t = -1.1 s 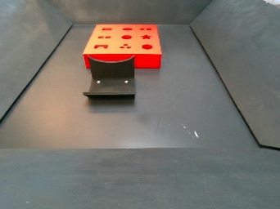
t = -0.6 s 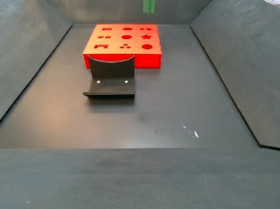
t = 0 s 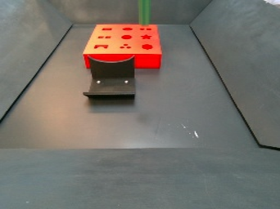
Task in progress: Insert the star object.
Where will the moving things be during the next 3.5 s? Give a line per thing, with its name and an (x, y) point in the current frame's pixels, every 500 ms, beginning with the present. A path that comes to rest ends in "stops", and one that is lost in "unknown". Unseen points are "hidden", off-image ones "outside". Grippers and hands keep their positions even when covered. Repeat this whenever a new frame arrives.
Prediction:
green star peg: (144, 12) (142, 14) (141, 15) (146, 16) (147, 16) (147, 17) (148, 18) (149, 18)

